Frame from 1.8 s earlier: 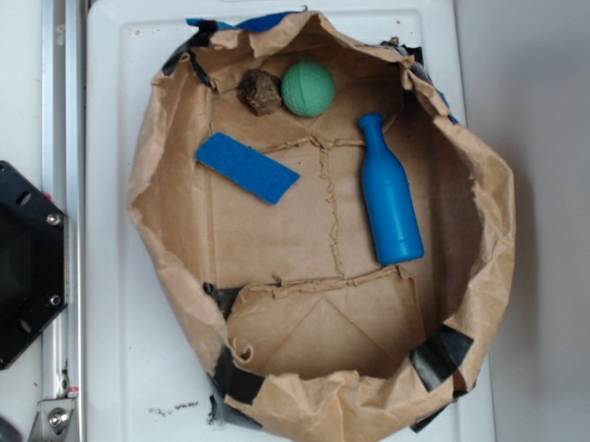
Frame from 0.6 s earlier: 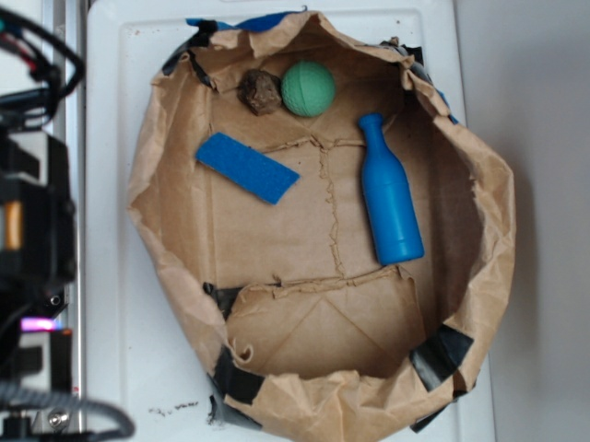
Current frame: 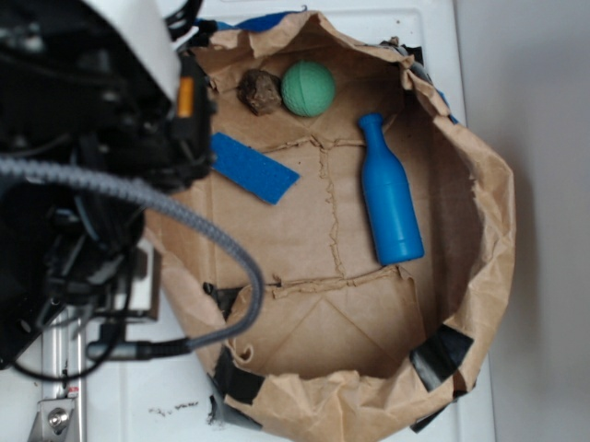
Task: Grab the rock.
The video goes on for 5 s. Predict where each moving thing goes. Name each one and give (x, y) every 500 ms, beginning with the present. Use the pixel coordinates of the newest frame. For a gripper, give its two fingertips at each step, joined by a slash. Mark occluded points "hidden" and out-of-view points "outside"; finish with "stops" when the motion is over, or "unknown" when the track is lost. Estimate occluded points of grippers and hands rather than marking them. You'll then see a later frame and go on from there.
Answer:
green ball: (308, 88) (308, 88) hidden hidden hidden hidden (308, 88) (303, 99) (299, 111) hidden hidden
blue plastic bottle: (390, 195) (390, 195) (391, 194) (392, 194) (393, 193) (393, 193) (393, 193) (371, 198) (350, 202) (361, 199) (369, 198)
robot's right gripper: (158, 153)/(148, 284) (166, 157)/(158, 287) (313, 143)/(333, 252) (391, 152)/(432, 236) (329, 136)/(360, 224) (301, 124)/(333, 206) (266, 100)/(307, 179) (171, 87)/(227, 156) (174, 79)/(232, 145) (176, 79)/(234, 145) (271, 83)/(331, 149)

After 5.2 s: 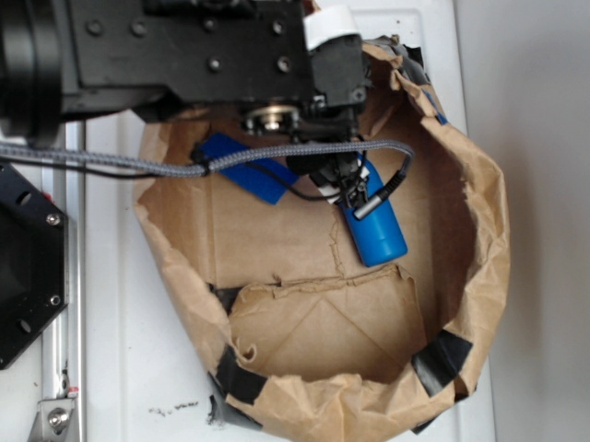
green ball: hidden hidden (306, 80) hidden hidden hidden hidden hidden (309, 95) (307, 97) (306, 99)
blue plastic bottle: (367, 198) (367, 198) (367, 198) (367, 198) (367, 198) (370, 196) (364, 196) (359, 198) (353, 199) stops
robot's right gripper: (275, 84)/(335, 150) (230, 87)/(288, 154) (233, 80)/(289, 146) (239, 70)/(297, 132) (249, 62)/(309, 118) (258, 53)/(319, 108) (254, 50)/(311, 108) (236, 54)/(292, 115) (234, 49)/(290, 109) (227, 44)/(281, 104) (229, 57)/(269, 101)

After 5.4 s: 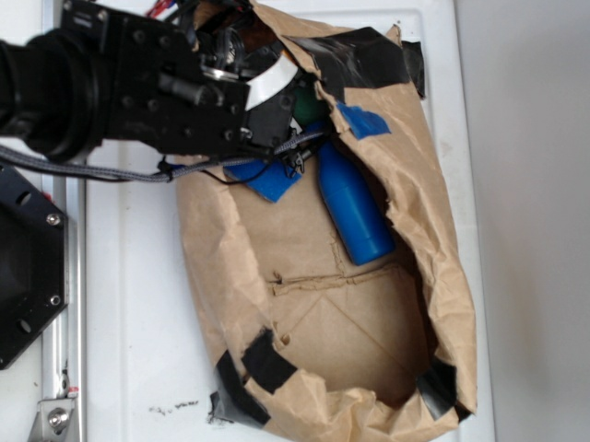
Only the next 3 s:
green ball: (304, 100) (305, 102) (299, 98) (293, 93) (296, 91) (297, 91) hidden
blue plastic bottle: (350, 198) (351, 197) (360, 197) (370, 197) stops
robot's right gripper: (232, 61)/(267, 100) (231, 63)/(266, 103) (217, 82)/(254, 126) (214, 99)/(251, 146) (219, 126)/(254, 176) (220, 172)/(253, 231) (279, 180)/(306, 248)

